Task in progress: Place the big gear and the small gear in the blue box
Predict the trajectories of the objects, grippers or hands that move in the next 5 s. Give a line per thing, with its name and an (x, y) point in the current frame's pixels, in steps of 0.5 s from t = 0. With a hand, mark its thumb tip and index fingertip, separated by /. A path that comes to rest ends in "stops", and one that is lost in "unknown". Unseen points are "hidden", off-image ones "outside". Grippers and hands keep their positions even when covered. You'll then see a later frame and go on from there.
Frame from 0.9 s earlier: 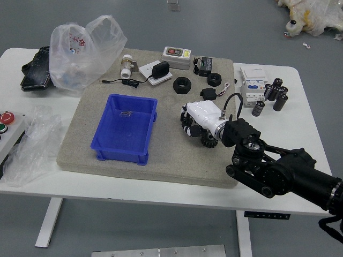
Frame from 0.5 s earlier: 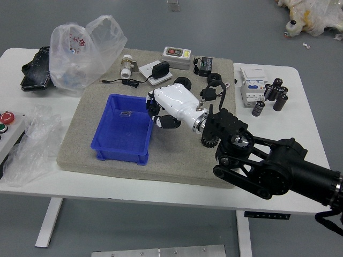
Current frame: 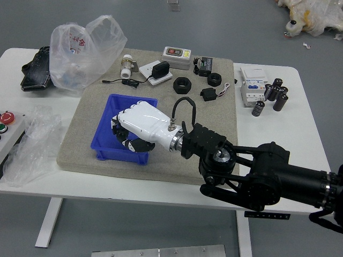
small black gear: (122, 135) (130, 143) (131, 149) (118, 148) (118, 148) (118, 148) (118, 148) (118, 148) (118, 148) (118, 148) (111, 147)
big black gear: hidden (210, 139) (210, 139) hidden (210, 139) (210, 139) (210, 132) (162, 124) (131, 133) (130, 140) (128, 139)
white and black robot hand: (123, 142)/(115, 132) (132, 149)/(123, 140) (134, 146)/(123, 133) (149, 133)/(141, 114) (188, 144)/(191, 117) (199, 148)/(201, 123) (200, 140)/(202, 126) (154, 134)/(153, 119) (127, 145)/(121, 129) (128, 148)/(117, 130) (121, 146)/(117, 123)

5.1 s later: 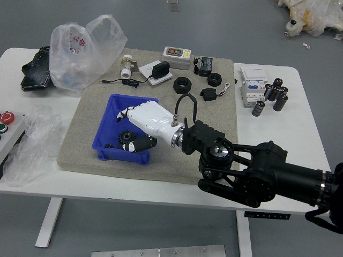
white and black robot hand: (119, 146)/(117, 121) (158, 114)/(159, 96) (192, 110)/(184, 94) (214, 107)/(190, 97) (219, 95)/(194, 96) (223, 88)/(198, 94) (228, 86)/(201, 91) (237, 82)/(209, 89) (241, 81)/(212, 87) stops

